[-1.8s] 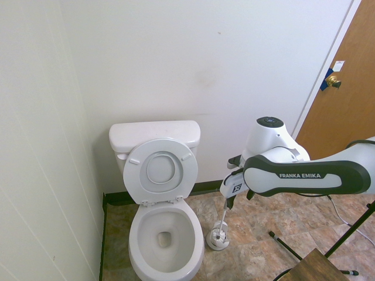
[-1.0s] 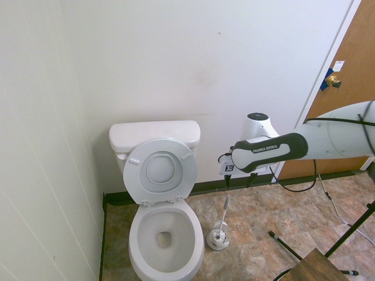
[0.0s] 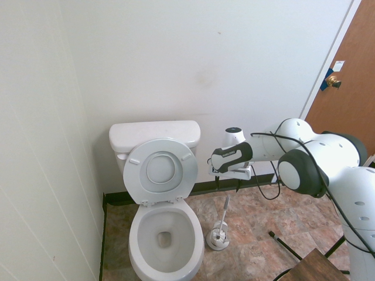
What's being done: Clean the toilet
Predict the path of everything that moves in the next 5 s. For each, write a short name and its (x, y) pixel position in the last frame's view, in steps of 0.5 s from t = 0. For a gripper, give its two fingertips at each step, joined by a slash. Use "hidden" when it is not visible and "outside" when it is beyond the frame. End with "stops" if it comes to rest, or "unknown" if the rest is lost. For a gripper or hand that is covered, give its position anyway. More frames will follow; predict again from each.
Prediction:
white toilet brush: (221, 222) (221, 222) (221, 222) (221, 222) (221, 222) (221, 222) (222, 222) (224, 221) (229, 216) (239, 205) (231, 196)
robot gripper: (218, 190)/(236, 193) (221, 197)/(236, 200) (219, 201)/(234, 203) (219, 203)/(232, 205) (221, 203)/(230, 205) (223, 203)/(228, 204) (224, 204)/(227, 205) (226, 206)/(231, 206) (234, 199)/(238, 200) (244, 186)/(248, 187) (236, 176)/(241, 177)

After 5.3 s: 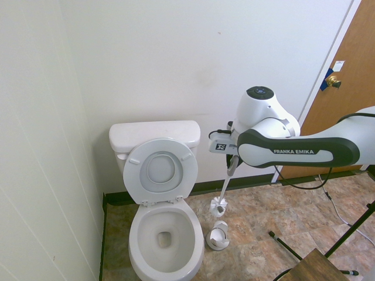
white toilet brush: (223, 192) (198, 197) (176, 200) (162, 207) (152, 217) (150, 218) (149, 221) (151, 226) (158, 231) (175, 237) (167, 228)
robot gripper: (229, 170)/(234, 171) (201, 175)/(206, 176) (177, 179)/(182, 180) (160, 188)/(165, 189) (147, 200)/(152, 200) (147, 200)/(151, 200) (144, 205)/(149, 206) (146, 215)/(150, 215) (155, 224)/(160, 224) (179, 224)/(184, 225) (170, 213)/(175, 214)

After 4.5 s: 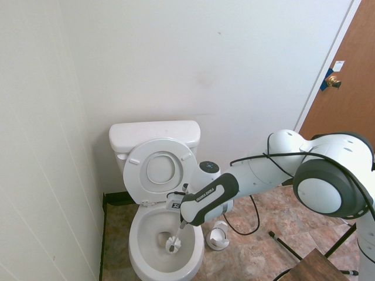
white toilet brush: (176, 238) (167, 227) (158, 216) (155, 211) (173, 204) (211, 198) (229, 203) (227, 210) (225, 214) (224, 218) (221, 222)
robot gripper: (180, 224)/(185, 225) (169, 212)/(174, 213) (158, 200)/(163, 201) (155, 195)/(160, 197) (174, 184)/(179, 185) (217, 175)/(223, 177) (232, 182)/(238, 184) (229, 191)/(234, 193) (226, 196)/(231, 197) (224, 201)/(229, 204) (222, 206)/(225, 208)

